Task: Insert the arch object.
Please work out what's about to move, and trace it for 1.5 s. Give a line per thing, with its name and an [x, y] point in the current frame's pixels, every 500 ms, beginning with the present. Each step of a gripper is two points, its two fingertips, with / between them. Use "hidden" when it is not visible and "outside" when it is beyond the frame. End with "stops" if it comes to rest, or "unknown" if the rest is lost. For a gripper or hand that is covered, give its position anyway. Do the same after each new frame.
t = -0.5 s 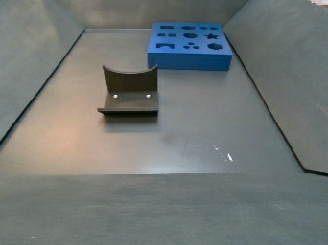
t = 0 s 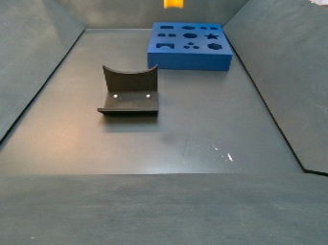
orange arch peg: [174, 1] [172, 11] [167, 26] [165, 29]
robot gripper: outside [160, 7]/[184, 7] [155, 23]/[178, 23] [154, 26]/[177, 26]

